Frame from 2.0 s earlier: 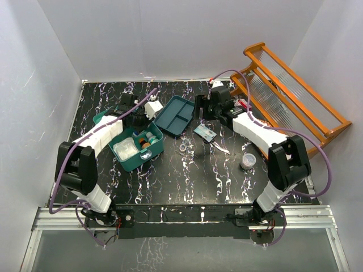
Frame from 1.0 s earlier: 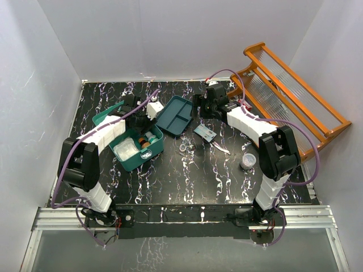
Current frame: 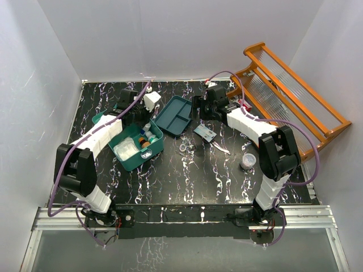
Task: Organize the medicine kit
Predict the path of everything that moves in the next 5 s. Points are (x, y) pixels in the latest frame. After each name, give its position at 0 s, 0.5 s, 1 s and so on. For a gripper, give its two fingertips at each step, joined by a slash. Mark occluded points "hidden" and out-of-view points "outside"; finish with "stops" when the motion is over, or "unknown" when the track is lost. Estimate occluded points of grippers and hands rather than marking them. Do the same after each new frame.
white tube with blue cap: (145, 129) (145, 130) (144, 131) (144, 131) (141, 133) stops
robot's left gripper: (146, 119)/(149, 121) (146, 123)/(149, 125) (144, 120)/(147, 122) (147, 123)/(151, 126) (145, 125)/(149, 127) (138, 122)/(146, 125) (141, 123)/(147, 125) (142, 125)/(143, 125) (138, 124)/(144, 126) (141, 120)/(146, 121) (143, 129)/(144, 129)

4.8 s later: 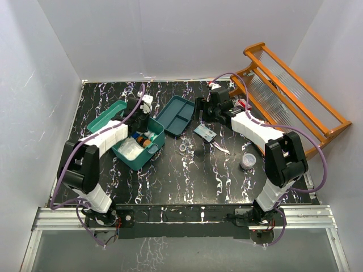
small tape ring in clear bag: (184, 147) (184, 147) (184, 147) (184, 147) (184, 146) (184, 142) (185, 137) (184, 116) (185, 112) stops
robot's left gripper: (143, 126)/(144, 127) (140, 129)/(143, 129) (139, 123)/(144, 124) (128, 106)/(141, 106) (121, 119)/(142, 113) (129, 115)/(148, 109) (131, 111)/(149, 105) (135, 111)/(152, 103) (134, 108)/(152, 101) stops
robot's right gripper: (192, 118)/(206, 118) (192, 118)/(206, 118) (193, 117)/(207, 117) (198, 124)/(212, 126) (183, 139)/(192, 140) (185, 144)/(188, 145) (187, 135)/(189, 135) (184, 107)/(186, 107) (189, 110)/(190, 111) (189, 108)/(194, 109) (190, 110)/(197, 111)

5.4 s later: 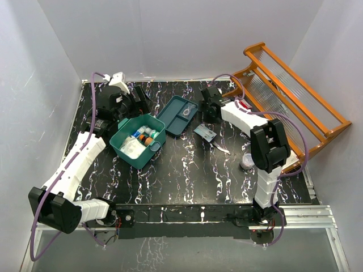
light blue flat packet: (205, 133) (205, 133) (204, 133) (202, 136) (199, 139) (197, 137) (195, 131) (190, 118) (183, 120) (178, 123) (179, 124)
robot's left gripper: (135, 107)/(153, 102) (134, 105)/(152, 100) (134, 104)/(152, 100) (134, 109)/(151, 105) (136, 114)/(152, 110) (132, 114)/(150, 112) (129, 114)/(147, 112) (126, 114)/(145, 111) (125, 114)/(144, 111) stops
robot's right gripper: (201, 123)/(214, 124) (206, 127)/(214, 126) (204, 130)/(210, 129) (200, 135)/(207, 136) (200, 139)/(206, 138) (203, 138)/(205, 138) (200, 132)/(201, 133) (194, 118)/(195, 118) (182, 119)/(183, 120) (184, 125)/(185, 126) (179, 123)/(182, 126)

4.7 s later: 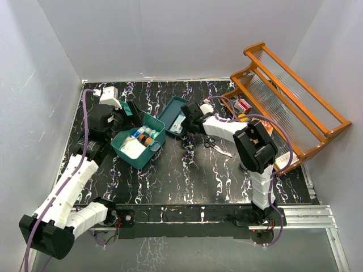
robot's right gripper: (184, 126)/(185, 127) (180, 123)/(186, 127) (181, 118)/(192, 123) (183, 120)/(195, 125) (185, 122)/(196, 125) (185, 123)/(195, 125) (185, 127)/(197, 126) (182, 115)/(188, 114) (183, 116)/(185, 116) (180, 118)/(184, 118) (178, 124)/(184, 122)

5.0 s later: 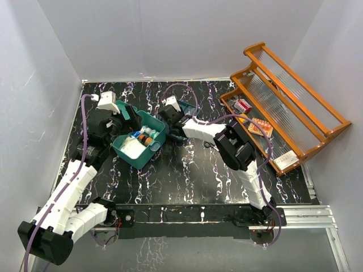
black-handled scissors: (217, 148) (217, 148) (217, 148) (217, 148) (217, 148) (217, 148) (217, 148) (217, 149) (214, 153) (211, 156) (210, 157)
robot's right gripper: (178, 125)/(184, 122) (178, 128)/(184, 127) (175, 124)/(180, 124) (186, 121)/(192, 121) (181, 123)/(183, 124) (179, 119)/(186, 119) (213, 130)/(229, 133) (210, 145)/(226, 147) (210, 151)/(222, 153) (209, 150)/(221, 151) (208, 157)/(222, 157)

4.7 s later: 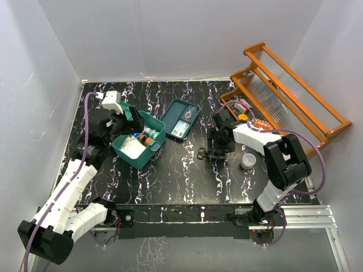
black-handled scissors: (211, 156) (209, 157) (207, 158) (204, 158) (201, 155) (199, 151) (199, 149) (197, 148) (198, 147) (199, 148) (190, 135)
robot's right gripper: (209, 152)/(223, 152) (204, 164)/(217, 164) (201, 159)/(212, 157) (199, 153)/(206, 151) (196, 148)/(201, 146) (195, 143)/(200, 142) (193, 143)/(201, 140) (192, 142)/(198, 140) (193, 139)/(198, 138) (197, 140)/(202, 140) (191, 128)/(195, 129)

